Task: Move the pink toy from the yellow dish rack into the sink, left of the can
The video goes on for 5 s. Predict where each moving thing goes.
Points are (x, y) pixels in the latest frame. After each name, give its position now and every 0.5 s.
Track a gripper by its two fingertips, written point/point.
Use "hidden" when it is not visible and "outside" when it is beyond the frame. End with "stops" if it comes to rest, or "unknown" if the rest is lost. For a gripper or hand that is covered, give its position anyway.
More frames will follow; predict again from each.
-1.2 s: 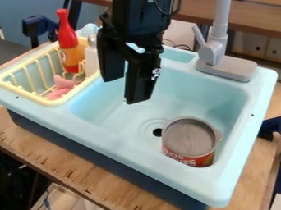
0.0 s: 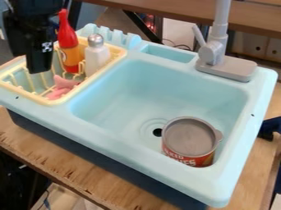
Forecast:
pink toy: (67, 88) (67, 88) (67, 88) (67, 88) (67, 89) (68, 88) (84, 79) (120, 70) (145, 96) (157, 111) (161, 112)
black robot gripper: (19, 54)/(40, 71) (21, 57)/(41, 72) (33, 66)/(54, 77) (49, 76)/(68, 86) (52, 85)/(68, 93) (57, 85)/(67, 90) (74, 75)/(81, 78) (108, 65)/(115, 68) (134, 91)/(141, 95) (146, 105)/(154, 110) (148, 102)/(159, 110)

